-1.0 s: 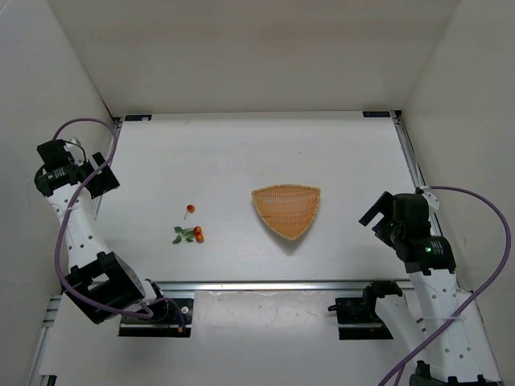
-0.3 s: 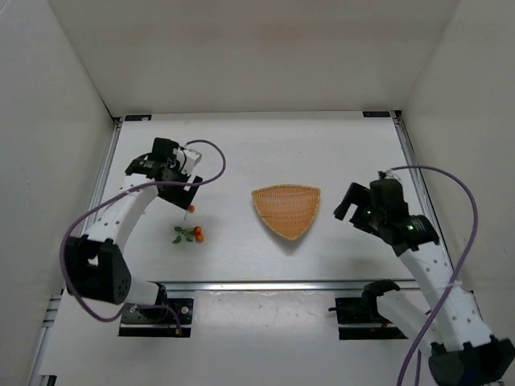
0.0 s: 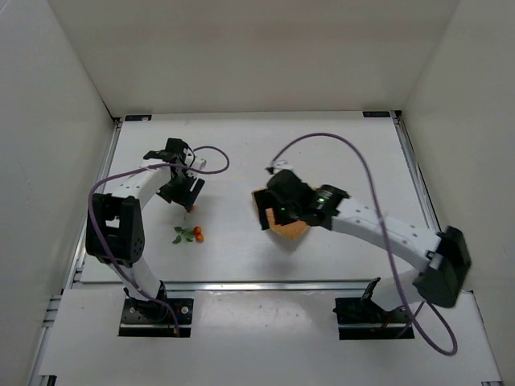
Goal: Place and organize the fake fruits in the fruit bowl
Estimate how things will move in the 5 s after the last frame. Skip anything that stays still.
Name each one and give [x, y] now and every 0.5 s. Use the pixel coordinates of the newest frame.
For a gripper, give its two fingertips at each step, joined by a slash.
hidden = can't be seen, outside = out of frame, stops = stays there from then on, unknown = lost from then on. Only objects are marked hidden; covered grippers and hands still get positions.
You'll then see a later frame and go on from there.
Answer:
single red cherry with stem: [190, 210] hidden [193, 205] [220, 191] [286, 194] hidden hidden hidden hidden [289, 209] [288, 206]
cherry pair with green leaves: [189, 235] [189, 235] [189, 235] [189, 235] [189, 235] hidden [189, 235] [189, 235] [195, 236] [264, 206] [278, 215]
robot's left gripper: [172, 202]/[190, 210] [184, 212]/[195, 216] [190, 213]/[190, 213] [222, 183]/[222, 183] [275, 198]/[288, 213] [185, 149]/[210, 156] [130, 197]/[156, 193] [130, 199]/[155, 195] stops
robot's right gripper: [261, 220]/[287, 212] [227, 225]/[248, 215] [217, 228]/[237, 217] [250, 224]/[273, 218] [282, 229]/[307, 227] [212, 221]/[233, 208] [195, 239]/[209, 227] [195, 240]/[204, 233] [203, 236]/[208, 233] [270, 208]/[276, 208] [274, 201]/[301, 202]

